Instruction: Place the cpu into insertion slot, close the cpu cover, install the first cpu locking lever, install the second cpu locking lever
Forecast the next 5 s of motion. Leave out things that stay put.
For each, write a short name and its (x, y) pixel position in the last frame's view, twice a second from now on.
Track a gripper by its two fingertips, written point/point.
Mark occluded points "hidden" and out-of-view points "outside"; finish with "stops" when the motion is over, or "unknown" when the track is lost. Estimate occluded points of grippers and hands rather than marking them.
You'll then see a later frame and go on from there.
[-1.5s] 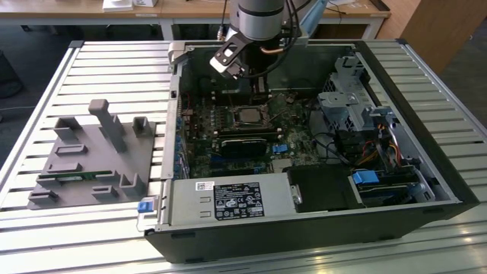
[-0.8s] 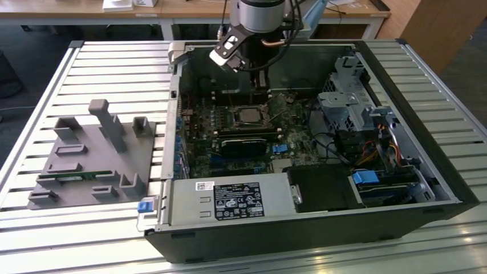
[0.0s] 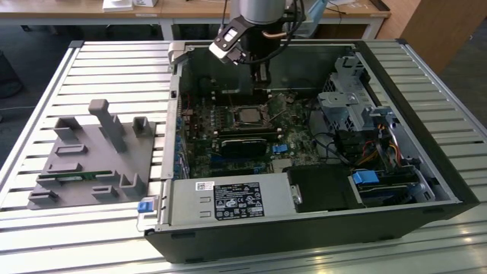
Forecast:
gripper: (257, 101)/(257, 101) (258, 102)/(258, 102) (258, 103)/(258, 103) (259, 103)/(258, 103) (264, 103)/(264, 103) (266, 101)/(266, 101) (269, 101)/(269, 101) (272, 101)/(272, 101) (273, 101)/(273, 101) (276, 102)/(276, 101) (279, 102)/(279, 102)

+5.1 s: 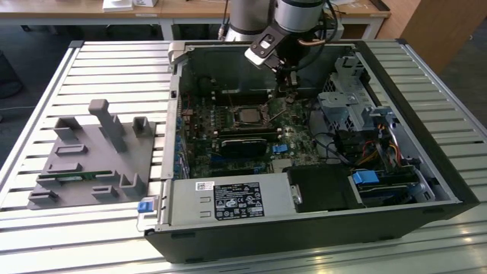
gripper: (280, 102)/(280, 102) (282, 102)/(282, 102) (284, 102)/(284, 102) (286, 102)/(286, 102) (289, 102)/(289, 102) (291, 102)/(291, 101) (292, 103)/(292, 102) (292, 104)/(292, 104) (291, 105)/(291, 105) (290, 106)/(290, 106) (287, 106)/(287, 106)

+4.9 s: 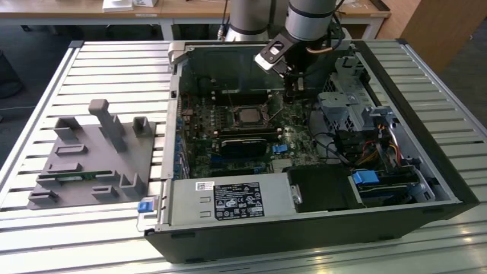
metal cpu socket cover: (273, 107) (272, 106) (271, 106) (269, 106) (268, 105) (266, 105) (265, 105) (264, 105) (263, 105) stops
gripper: (288, 106)/(288, 106) (285, 106)/(285, 106) (282, 106)/(282, 106) (279, 107)/(279, 107) (277, 107)/(277, 107) (274, 108)/(274, 107) (272, 108)/(272, 108) (269, 109)/(269, 108) (268, 110)/(268, 110) (267, 111)/(267, 111) (264, 112)/(264, 112)

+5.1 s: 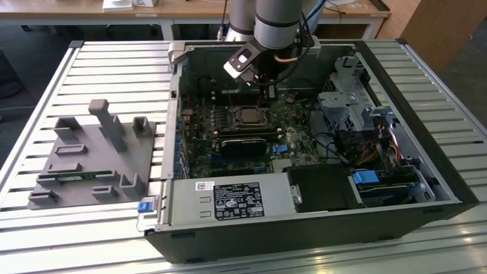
metal cpu socket cover: (259, 106) (258, 106) (256, 107) (255, 108) (254, 109) (253, 110) (252, 111) stops
gripper: (263, 112)/(263, 112) (261, 114)/(261, 114) (259, 115)/(259, 115) (256, 116)/(256, 115) (254, 117)/(254, 117) (252, 118)/(252, 118) (249, 119)/(249, 118) (248, 119)/(248, 119) (247, 119)/(247, 119) stops

